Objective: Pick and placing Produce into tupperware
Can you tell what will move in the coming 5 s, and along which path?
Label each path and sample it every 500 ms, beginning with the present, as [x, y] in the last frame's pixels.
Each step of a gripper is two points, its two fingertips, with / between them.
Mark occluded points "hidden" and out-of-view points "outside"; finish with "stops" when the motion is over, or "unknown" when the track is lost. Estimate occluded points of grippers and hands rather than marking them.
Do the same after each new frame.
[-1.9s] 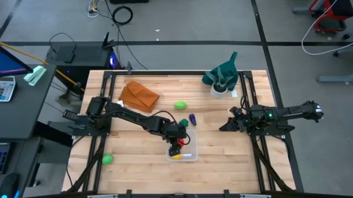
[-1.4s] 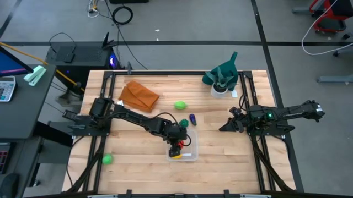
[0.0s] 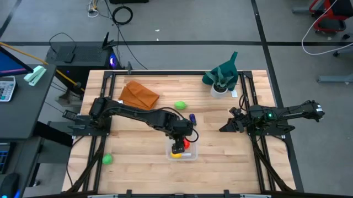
robot's left gripper: [181, 134]/[183, 144] [166, 143]/[169, 154] [159, 149]/[161, 157] [147, 141]/[150, 147] [127, 142]/[129, 148] [112, 138]/[114, 141] [113, 147]/[114, 150] [115, 151]/[116, 154] [119, 154]/[120, 162] [116, 154]/[115, 167] [108, 154]/[108, 168]

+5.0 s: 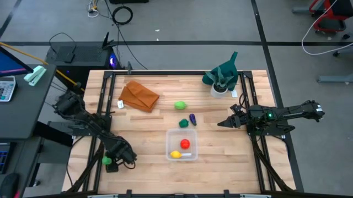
round green cabbage: [107, 160] [107, 158] [107, 158] [108, 158] [119, 156] [140, 148] [159, 136] [179, 125] [185, 125] [181, 132] [179, 138]
robot's left gripper: [108, 154]/[108, 168] [106, 152]/[106, 166] [106, 153]/[106, 165] [107, 154]/[107, 165] [116, 154]/[117, 165] [145, 141]/[147, 151] [179, 128]/[180, 137] [189, 115]/[191, 126] [184, 122]/[187, 133] [180, 126]/[184, 136] [178, 134]/[182, 143]

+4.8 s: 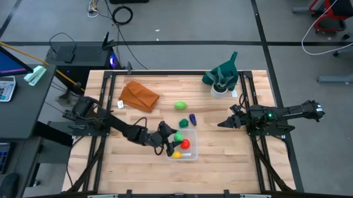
robot's left gripper: [179, 132]/[183, 141] [179, 135]/[182, 144] [183, 136]/[185, 146] [180, 134]/[180, 145] [178, 133]/[178, 144] [177, 137]/[176, 147] [178, 137]/[177, 148] [179, 136]/[178, 148] [187, 133]/[188, 144] [189, 113]/[194, 122] [187, 100]/[194, 106]

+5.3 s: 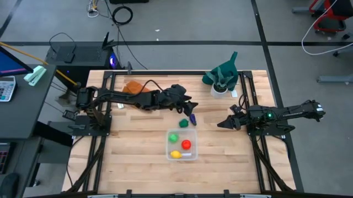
robot's left gripper: [191, 98]/[197, 104] [200, 86]/[204, 92] [177, 72]/[180, 79] [155, 78]/[157, 84] [153, 81]/[156, 88] [147, 78]/[149, 85] [144, 76]/[146, 82] stops
robot's right gripper: [217, 125]/[217, 125] [220, 121]/[219, 120] [200, 117]/[200, 115] [181, 106]/[181, 102] [182, 108]/[183, 98] [183, 110]/[182, 100] [181, 109]/[181, 99] [180, 111]/[181, 102] [179, 109]/[180, 103] [179, 107]/[179, 101] [177, 112]/[177, 106]

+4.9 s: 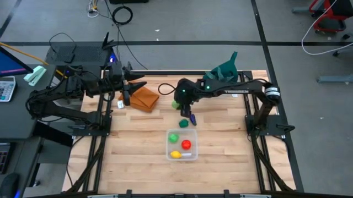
light green oval fruit: [178, 104] [178, 121] [180, 131] [178, 139] [178, 140] [178, 140] [178, 141] [177, 143] stops
robot's right gripper: [177, 109]/[178, 103] [179, 126]/[178, 120] [183, 137]/[181, 131] [180, 143]/[179, 137] [180, 145]/[179, 139] [180, 145]/[179, 138] [179, 147]/[178, 140] [180, 147]/[178, 140] [181, 145]/[179, 138] [188, 130]/[187, 122] [188, 119]/[190, 113]

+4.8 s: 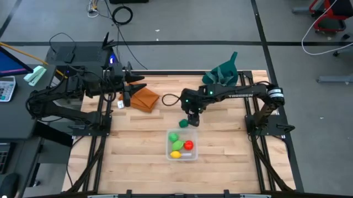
robot's right gripper: [189, 120]/[191, 113] [188, 115]/[192, 110] [191, 113]/[196, 110] [190, 117]/[196, 115] [189, 118]/[195, 116] [190, 120]/[196, 118] [190, 119]/[194, 118] [191, 119]/[194, 118] [189, 118]/[192, 117] [183, 114]/[186, 112] [174, 118]/[176, 116]

